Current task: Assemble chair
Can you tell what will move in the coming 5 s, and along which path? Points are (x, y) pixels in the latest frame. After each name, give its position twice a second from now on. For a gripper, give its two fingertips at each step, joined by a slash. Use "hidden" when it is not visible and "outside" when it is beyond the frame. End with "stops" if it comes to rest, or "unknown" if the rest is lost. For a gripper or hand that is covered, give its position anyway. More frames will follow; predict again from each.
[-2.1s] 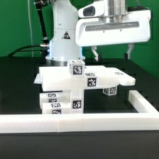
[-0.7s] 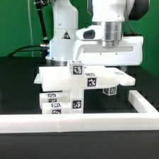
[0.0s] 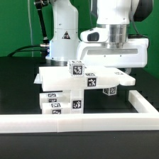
white cube nut with markers: (110, 90) (110, 90) (110, 90) (111, 90) (111, 90) hidden (95, 64) (91, 61) (83, 55) (77, 51) (72, 49)
gripper: (100, 82)/(121, 82) (99, 86)/(121, 85) (101, 89)/(119, 89) (105, 89)/(114, 89) (103, 87)/(112, 87) (92, 74)/(102, 74) (90, 65)/(100, 65) (83, 59)/(93, 59) (79, 56)/(89, 56) (66, 49)/(77, 48) (62, 49)/(74, 48)

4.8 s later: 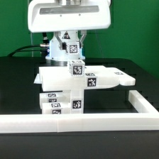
white cube nut with markers: (73, 48) (71, 49) (70, 53) (69, 56) (68, 59) (68, 60) (68, 60) (68, 60) (66, 60) (64, 60) (64, 60)
white partly assembled chair: (81, 86) (81, 86) (81, 86) (81, 86) (80, 86) (80, 86) (80, 86) (80, 86) (79, 86) (77, 85) (76, 85)
gripper: (66, 49)/(77, 48) (62, 50)/(74, 49) (62, 54)/(73, 53) (61, 57)/(72, 57) (60, 60)/(71, 59) (59, 60)/(70, 59) (59, 60)/(70, 59) (59, 60)/(71, 59) (60, 60)/(71, 60) (61, 59)/(71, 60) (64, 59)/(71, 61)

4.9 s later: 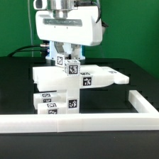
gripper: (64, 59)/(71, 61) (56, 58)/(77, 61) (51, 60)/(76, 61) (50, 60)/(74, 59) (52, 57)/(72, 56) (57, 57)/(66, 57) (56, 57)/(67, 57) (56, 57)/(68, 58) (57, 57)/(67, 58) (59, 57)/(70, 59) (52, 57)/(77, 58)

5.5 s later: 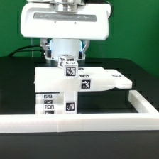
gripper: (51, 57)/(78, 58) (54, 58)/(79, 58) (59, 58)/(74, 58) (61, 58)/(72, 58) (59, 58)/(71, 59) (60, 58)/(71, 59) (64, 58)/(71, 59) (61, 58)/(79, 60) (58, 58)/(84, 59) (55, 59)/(82, 59) (55, 58)/(79, 58)

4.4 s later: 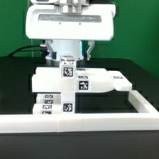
gripper: (56, 59)/(83, 59) (55, 58)/(80, 58) (61, 58)/(72, 58) (61, 58)/(73, 58) (62, 58)/(74, 59) (64, 58)/(74, 59) (66, 58)/(75, 59) (61, 59)/(82, 60) (58, 58)/(85, 59) (55, 57)/(81, 57) (56, 57)/(80, 58)

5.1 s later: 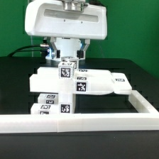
white partly assembled chair: (76, 89) (75, 89) (73, 89) (72, 88) (71, 89) (71, 89) (71, 90) (71, 90) (71, 90) (70, 91) (68, 90)
gripper: (58, 57)/(78, 57) (63, 57)/(73, 57) (63, 57)/(75, 57) (64, 57)/(75, 57) (66, 57)/(76, 57) (58, 57)/(84, 57) (56, 57)/(84, 57) (56, 58)/(80, 59) (57, 58)/(77, 59) (63, 58)/(71, 59) (61, 58)/(72, 59)

